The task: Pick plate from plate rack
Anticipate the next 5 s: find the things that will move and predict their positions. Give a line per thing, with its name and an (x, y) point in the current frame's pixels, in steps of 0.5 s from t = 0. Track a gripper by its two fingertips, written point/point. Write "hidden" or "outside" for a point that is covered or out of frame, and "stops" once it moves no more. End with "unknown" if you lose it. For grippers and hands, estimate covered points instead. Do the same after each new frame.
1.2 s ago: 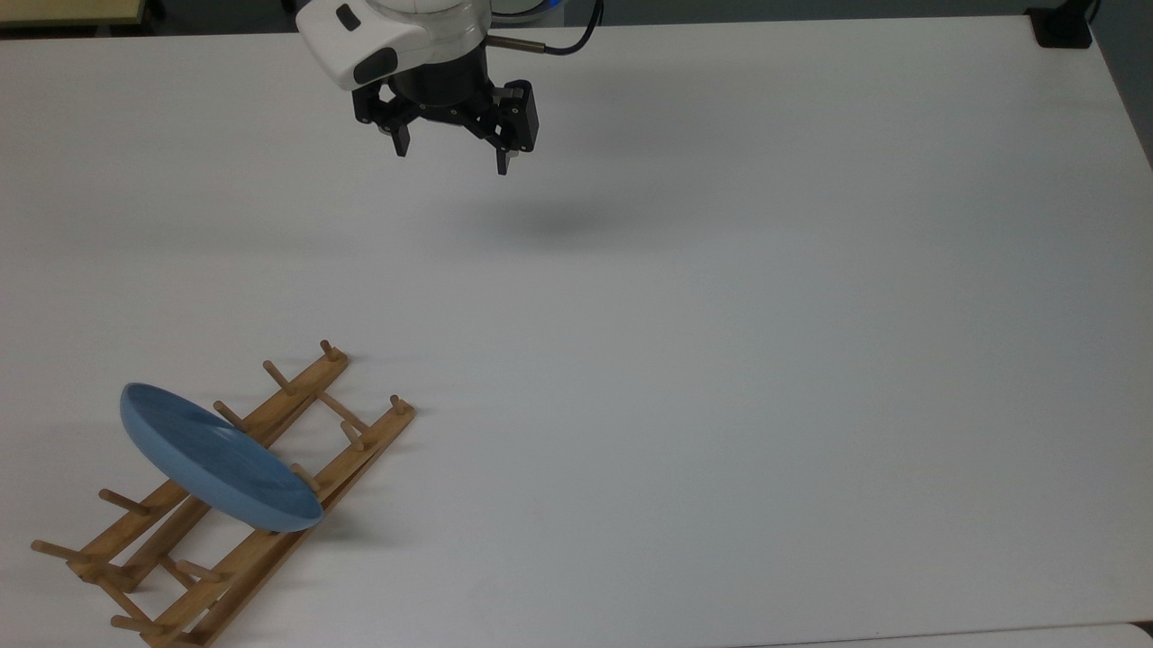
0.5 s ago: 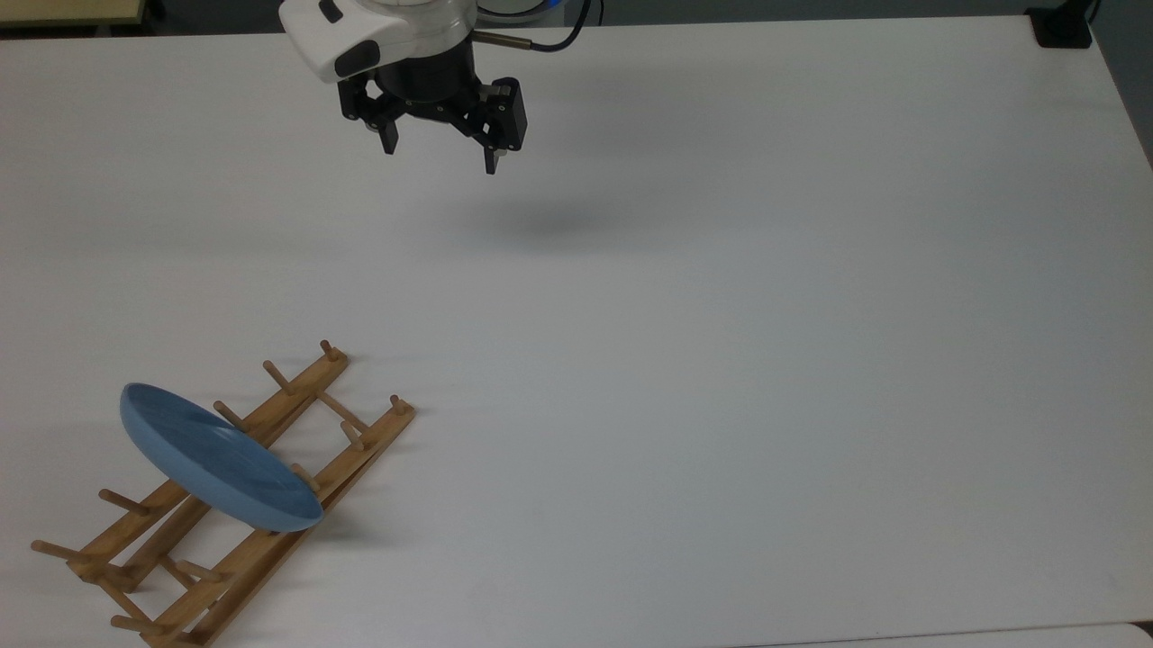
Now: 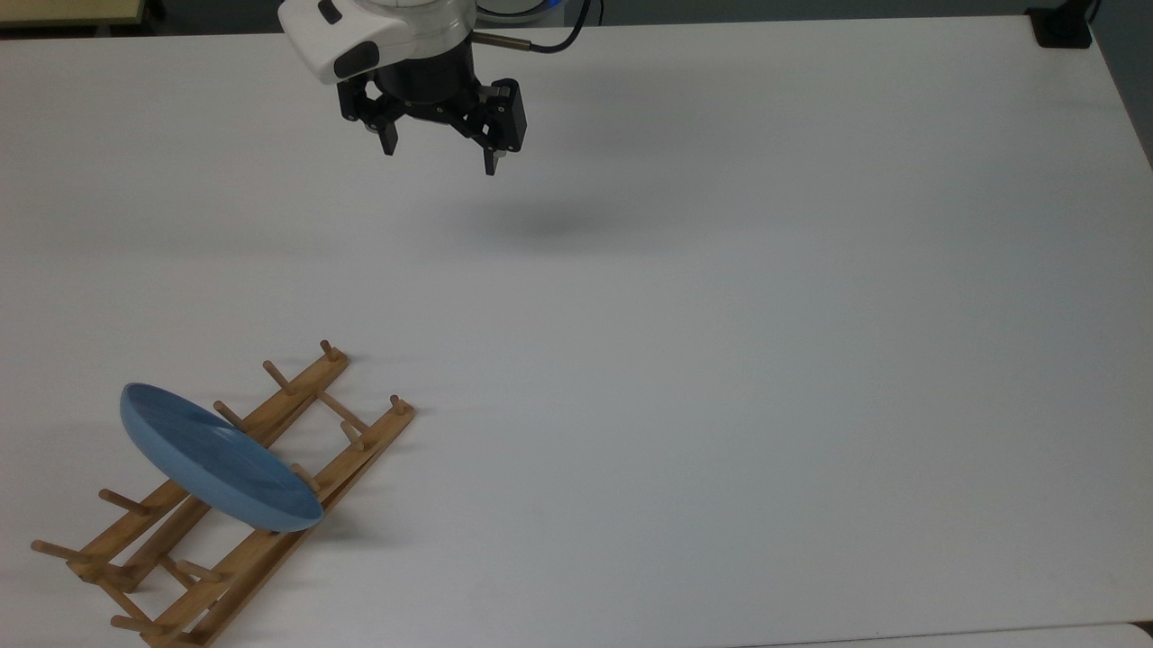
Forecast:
blue plate: (222, 457) (222, 457) (222, 457) (222, 457) (222, 457) (222, 457) (222, 457) (222, 457) (222, 457) (210, 457) (189, 457)
gripper: (397, 150)/(489, 168) (398, 156)/(491, 171) (388, 173)/(482, 188) (300, 226)/(413, 245) (165, 320)/(286, 340) (107, 346)/(225, 367) (84, 382)/(189, 397) (87, 402)/(159, 410) (104, 414)/(157, 418) (102, 415)/(113, 416) (86, 411)/(95, 412)

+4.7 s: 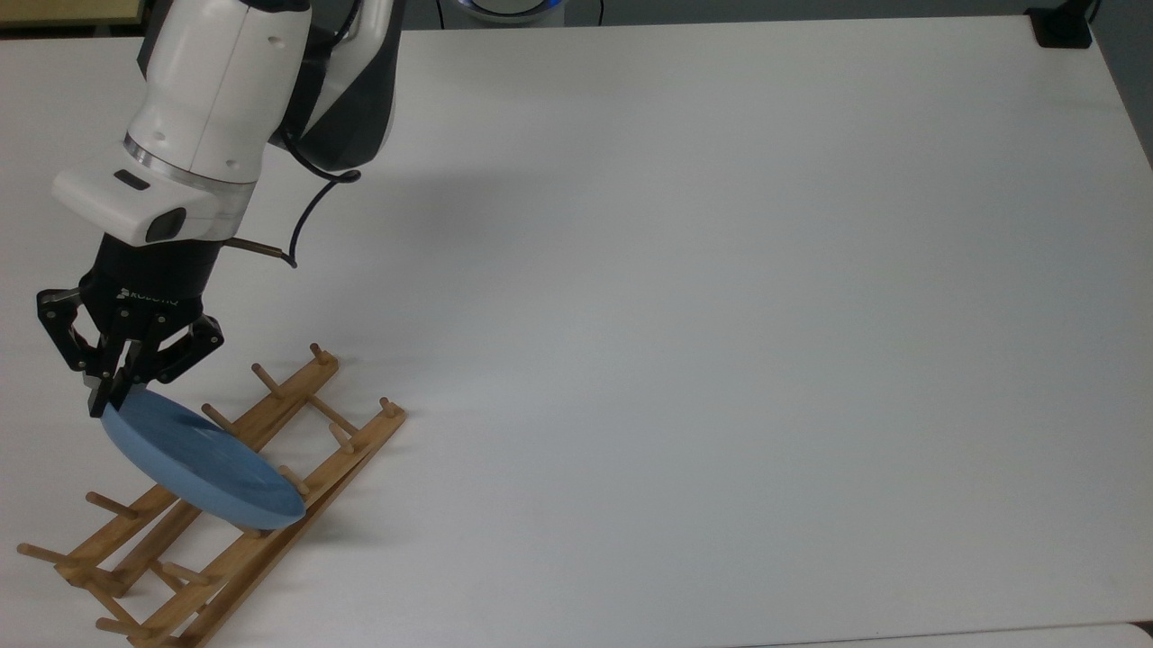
blue plate: (204, 457) (186, 450) (186, 418) (353, 400) (513, 332) (539, 248) (519, 250) (506, 250) stops
gripper: (98, 413)/(107, 414) (51, 397)/(61, 399) outside (244, 359)/(252, 359) (438, 312)/(444, 312) (453, 241)/(457, 241) (431, 246)/(441, 245) (404, 244)/(449, 239) (322, 136)/(416, 133) (305, 96)/(402, 100) (302, 90)/(399, 97)

